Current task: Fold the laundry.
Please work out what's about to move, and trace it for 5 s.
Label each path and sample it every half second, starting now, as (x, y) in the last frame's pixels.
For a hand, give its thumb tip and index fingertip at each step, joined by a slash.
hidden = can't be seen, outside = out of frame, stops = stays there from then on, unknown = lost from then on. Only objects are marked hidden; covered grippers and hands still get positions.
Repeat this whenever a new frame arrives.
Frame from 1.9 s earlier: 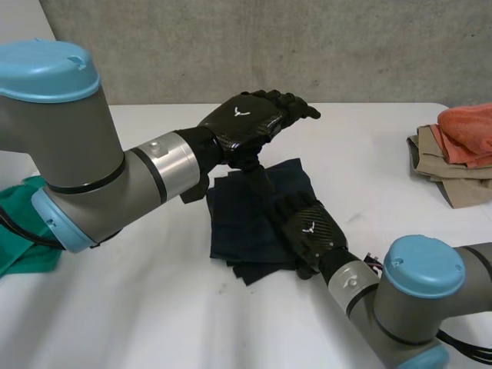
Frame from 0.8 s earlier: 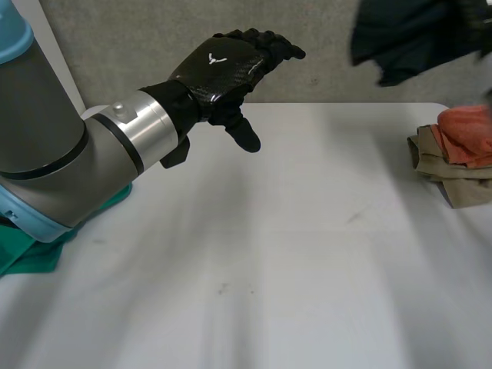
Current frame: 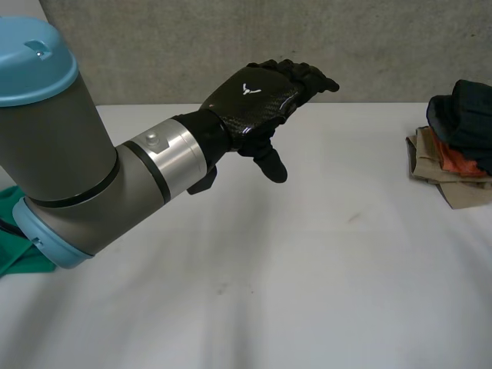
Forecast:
green towel: (48, 216) (48, 216) (48, 216) (102, 191) (233, 208) (221, 212) (205, 177) (207, 216) (206, 215) (205, 214) (225, 194)
left robot hand: (282, 179)/(337, 88) (287, 160)/(346, 52) (42, 209)/(65, 152) (125, 164)/(138, 128) (238, 210)/(261, 169) (223, 196)/(245, 150) (151, 165)/(166, 122) (161, 208)/(174, 166) (118, 241)/(130, 171) (133, 254)/(141, 198) (106, 202)/(114, 158)
right robot hand: outside outside (367, 217)/(326, 151) (385, 224)/(350, 156) (370, 228)/(345, 160) (288, 210)/(264, 155) (361, 156)/(343, 132) (325, 243)/(298, 192) (302, 269)/(273, 215) (300, 240)/(277, 204) (359, 186)/(338, 154)

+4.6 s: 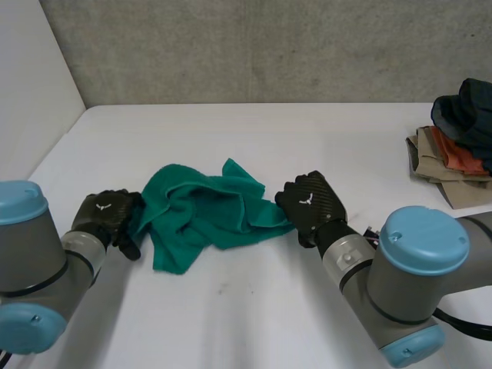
green towel: (204, 214) (230, 189) (256, 164) (251, 100) (257, 154) (262, 226) (258, 77) (258, 130) (261, 243) (260, 222) (263, 216)
left robot hand: (136, 256)/(143, 203) (99, 189)/(106, 147) (61, 121)/(70, 90) outside (106, 172)/(120, 141) (77, 296)/(113, 251) outside (104, 163)/(117, 133) (96, 295)/(127, 258) (129, 193)/(144, 161) (136, 206)/(156, 147)
right robot hand: (300, 234)/(278, 201) (373, 173)/(352, 142) (447, 112)/(426, 83) outside (407, 159)/(393, 135) (460, 258)/(423, 229) outside (411, 156)/(398, 132) (438, 268)/(409, 242) (404, 192)/(386, 162) (400, 202)/(382, 152)

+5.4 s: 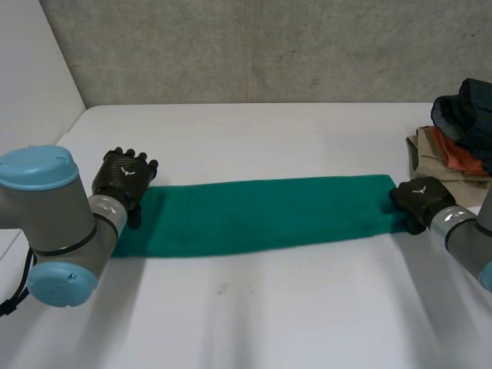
green towel: (263, 216) (332, 229) (265, 229) (274, 234) (247, 238) (236, 239) (236, 239) (235, 240) (246, 197) (318, 81) (344, 112)
left robot hand: (135, 226)/(155, 164) (125, 221)/(145, 155) (134, 213)/(151, 145) (161, 210)/(181, 140) (180, 196)/(197, 121) (196, 193)/(218, 117) (211, 198)/(243, 124) (226, 203)/(268, 130) (227, 196)/(270, 121) (208, 168)/(247, 88) (211, 189)/(251, 112)
right robot hand: (409, 228)/(393, 197) (484, 201)/(471, 171) (214, 265)/(181, 228) (354, 256)/(334, 225) (300, 233)/(279, 172) (272, 234)/(250, 165) (262, 251)/(240, 188) (252, 267)/(229, 211) (261, 222)/(244, 184) (339, 74)/(324, 32) (361, 89)/(348, 52)

